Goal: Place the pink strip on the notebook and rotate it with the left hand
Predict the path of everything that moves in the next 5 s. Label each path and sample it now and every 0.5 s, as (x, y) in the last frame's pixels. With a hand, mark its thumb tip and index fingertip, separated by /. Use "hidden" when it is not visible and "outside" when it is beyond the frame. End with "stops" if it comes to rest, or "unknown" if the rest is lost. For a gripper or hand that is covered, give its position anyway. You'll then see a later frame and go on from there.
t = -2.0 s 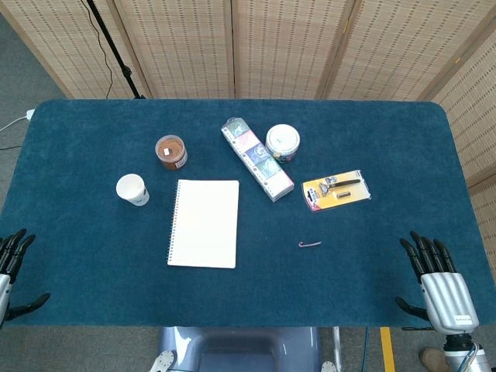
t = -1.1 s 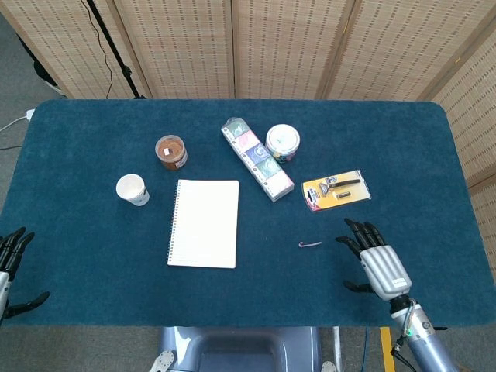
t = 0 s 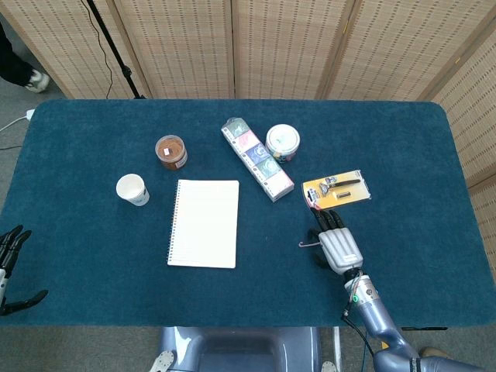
pink strip: (309, 244) (309, 244) (309, 244) (308, 243) (305, 242) (286, 235) (247, 226) (224, 228) (217, 235) (219, 234) (220, 232)
left hand: (47, 291)/(31, 231) (47, 291)/(30, 231) (46, 291)/(30, 231) (45, 291)/(29, 231) (44, 291)/(28, 231) (44, 291)/(27, 231) (43, 290)/(24, 230) (42, 290)/(23, 230) (40, 291)/(20, 231) (39, 292)/(20, 231) (42, 293)/(25, 232)
right hand: (314, 257)/(308, 237) (314, 250)/(311, 236) (314, 248)/(312, 239) (314, 245)/(312, 239) (312, 243)/(310, 238) (294, 237)/(290, 231) (255, 227)/(250, 219) (230, 228)/(224, 221) (222, 235)/(214, 229) (222, 238)/(208, 220) (230, 239)/(205, 201)

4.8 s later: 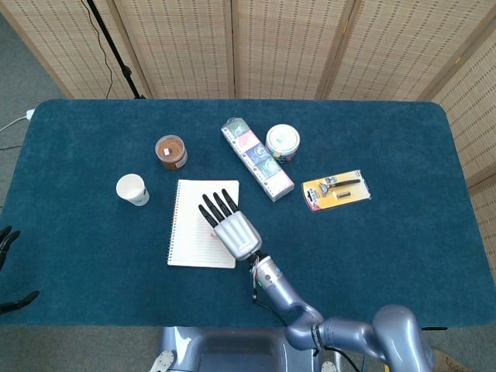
left hand: (39, 292)/(20, 231) (47, 294)/(33, 232) (80, 270)/(80, 231) (113, 255)/(107, 230) (163, 267)/(160, 242) (183, 266)/(179, 243) (189, 267)/(192, 236) (196, 264)/(200, 231) (206, 261)/(206, 229) (214, 265)/(216, 233) (219, 274)/(222, 240)
right hand: (222, 239)/(199, 205) (240, 237)/(213, 194) (325, 236)/(309, 189) (381, 262)/(382, 206) (402, 271)/(413, 212) stops

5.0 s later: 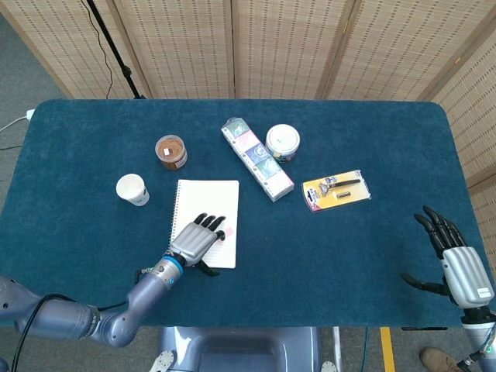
left hand: (219, 274)/(222, 240) (214, 269)/(219, 236) (214, 271)/(218, 238) (212, 272)/(216, 239) (209, 274)/(214, 241) (208, 277)/(214, 244) (207, 277)/(212, 244) stops

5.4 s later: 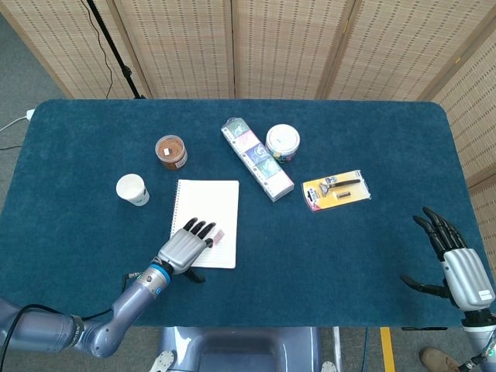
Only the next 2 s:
left hand: (205, 280)/(210, 247) (203, 277)/(208, 245) (203, 279)/(208, 246) (206, 283)/(212, 250) (199, 270)/(209, 225)

